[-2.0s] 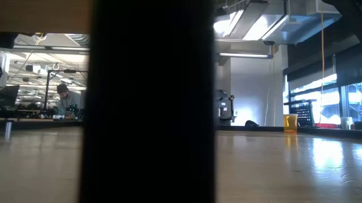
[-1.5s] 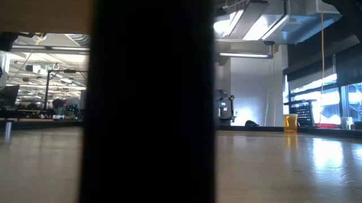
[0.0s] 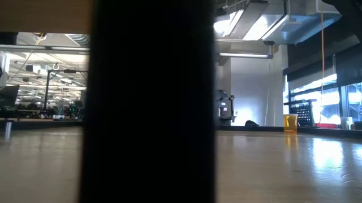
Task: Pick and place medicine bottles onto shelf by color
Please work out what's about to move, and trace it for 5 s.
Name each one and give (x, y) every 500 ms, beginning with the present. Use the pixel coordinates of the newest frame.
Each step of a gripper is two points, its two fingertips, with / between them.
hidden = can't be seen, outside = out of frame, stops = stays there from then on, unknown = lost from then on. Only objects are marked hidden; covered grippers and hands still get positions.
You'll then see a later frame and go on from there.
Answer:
left gripper: outside outside outside outside outside (79, 44)/(87, 37) (95, 61)/(106, 54) (103, 69)/(115, 63) (107, 70)/(119, 64) (111, 69)/(123, 63) (114, 69)/(126, 63)
right gripper: outside outside outside outside outside outside (189, 74)/(204, 77) (192, 88)/(206, 90) (193, 68)/(213, 71) (193, 40)/(221, 44) (199, 40)/(232, 43)

